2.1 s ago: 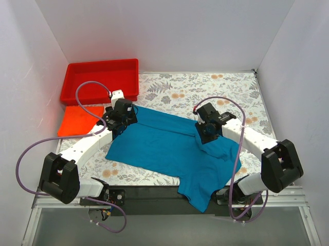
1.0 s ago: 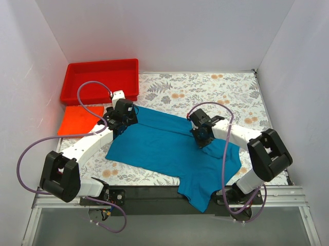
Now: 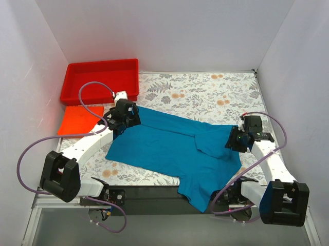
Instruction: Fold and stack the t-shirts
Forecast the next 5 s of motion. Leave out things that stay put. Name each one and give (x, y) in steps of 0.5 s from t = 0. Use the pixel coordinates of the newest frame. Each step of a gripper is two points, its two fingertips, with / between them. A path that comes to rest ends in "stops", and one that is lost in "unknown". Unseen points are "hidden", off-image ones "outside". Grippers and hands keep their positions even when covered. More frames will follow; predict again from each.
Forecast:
robot's left gripper: (125, 122)/(137, 119) (139, 127)/(152, 126) (137, 127)/(150, 125) (137, 127)/(149, 125) (134, 127)/(147, 125) (128, 125)/(141, 123) (127, 125)/(140, 122) (127, 124)/(139, 122) (127, 124)/(139, 122) (126, 124)/(139, 122) (128, 118)/(140, 114)
robot's right gripper: (225, 146)/(231, 148) (223, 154)/(227, 157) (224, 152)/(224, 152) (220, 156)/(222, 157) (216, 152)/(221, 153) (194, 148)/(198, 146) (193, 149)/(196, 147) (196, 147)/(198, 146) (195, 146)/(195, 146) (196, 140)/(202, 139) (242, 128)/(247, 133)

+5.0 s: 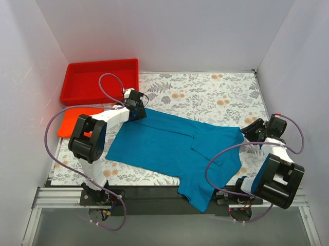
teal t-shirt: (179, 151) (179, 151) (183, 148) (191, 136) (194, 131) stops
robot's left gripper: (130, 119)/(141, 116) (129, 121)/(140, 118) (128, 122)/(138, 119) (133, 118)/(143, 113) (127, 116)/(140, 109) (123, 146)/(138, 140) (128, 156)/(138, 151) (128, 158)/(136, 155) (131, 155)/(134, 154) stops
robot's right gripper: (241, 130)/(245, 134) (236, 129)/(238, 132) (239, 125)/(239, 125) (241, 107)/(241, 107) (238, 96)/(240, 97) (239, 101)/(246, 104) (219, 129)/(227, 131) (220, 134)/(229, 135) (226, 140)/(236, 142) (241, 147)/(249, 152) (243, 145)/(247, 149)

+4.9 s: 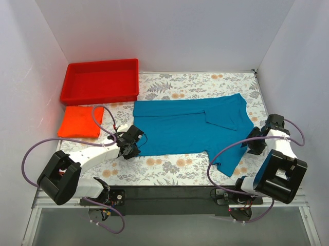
teal t-shirt: (195, 129) (195, 129) (195, 129) (195, 129) (196, 129) (196, 122) (196, 120) (197, 119) stops
robot's left gripper: (133, 155)/(135, 154) (133, 155)/(135, 154) (133, 155)/(135, 154) (132, 155)/(133, 154) (130, 150)/(131, 150) (128, 135)/(129, 134) (130, 126)/(131, 126) (131, 121)/(133, 120) stops
robot's right gripper: (242, 146)/(248, 151) (245, 146)/(247, 149) (246, 146)/(248, 149) (247, 148)/(247, 148) (247, 148)/(247, 148) (246, 125)/(246, 125) (246, 119)/(246, 119) (249, 121)/(249, 121) (249, 122)/(249, 122) (247, 114)/(247, 114) (245, 116)/(245, 116)

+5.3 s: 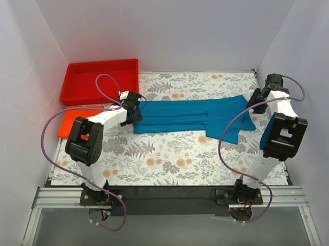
teal t-shirt: (197, 117) (197, 117) (197, 117) (195, 116) (194, 115) (194, 115) (194, 115) (194, 115) (193, 118) (191, 125) (189, 128)
robot's left gripper: (126, 123)/(137, 120) (123, 125)/(136, 120) (120, 127)/(134, 123) (119, 126)/(132, 122) (119, 127)/(132, 123) (124, 130)/(137, 126) (129, 134)/(141, 130) (132, 133)/(139, 130) (132, 133)/(133, 133) (123, 149)/(128, 147) (114, 145)/(129, 137)
robot's right gripper: (246, 109)/(252, 112) (224, 130)/(230, 132) (221, 137)/(224, 138) (225, 113)/(225, 113) (223, 98)/(225, 98) (246, 113)/(251, 116) (248, 128)/(252, 133) (250, 126)/(253, 131) (252, 128)/(252, 128) (253, 136)/(255, 138) (250, 126)/(255, 130)

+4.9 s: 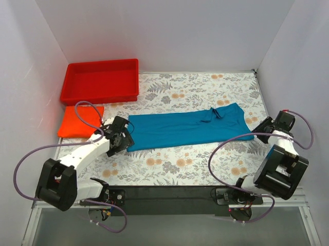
robot's left gripper: (115, 153)/(129, 146) (115, 130)/(130, 124) (114, 127)/(130, 121) (114, 126)/(130, 121) (115, 127)/(131, 121) (115, 127)/(131, 122) (120, 129)/(135, 124) (163, 124)/(176, 121) (188, 126)/(200, 124) (197, 128)/(207, 126) (201, 129)/(210, 127)
robot's right gripper: (253, 131)/(258, 136) (227, 117)/(233, 119) (208, 120)/(213, 123) (208, 118)/(212, 122) (208, 117)/(210, 118) (210, 120)/(210, 120) (207, 126)/(211, 128) (227, 115)/(229, 116) (223, 118)/(224, 120) (222, 118)/(223, 119) (221, 117)/(221, 117)

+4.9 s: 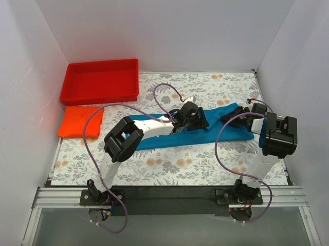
teal t-shirt: (189, 128) (189, 128) (189, 128) (189, 128) (189, 128) (189, 128) (189, 128) (189, 128) (189, 128) (184, 127) (179, 127)
robot's left gripper: (200, 127)/(209, 126) (202, 129)/(210, 128) (205, 129)/(209, 128) (204, 128)/(207, 127) (202, 129)/(204, 129) (199, 127)/(206, 125) (207, 124)/(210, 123) (202, 125)/(211, 123) (174, 106)/(184, 106) (155, 119)/(164, 119) (153, 142)/(161, 140)
robot's right gripper: (221, 117)/(221, 118) (222, 117)/(222, 117) (224, 117)/(224, 117) (233, 111)/(233, 111) (234, 116)/(234, 116) (232, 107)/(234, 108) (216, 110)/(217, 111) (222, 110)/(223, 111) (221, 122)/(223, 124) (222, 126)/(224, 129) (211, 101)/(213, 102)

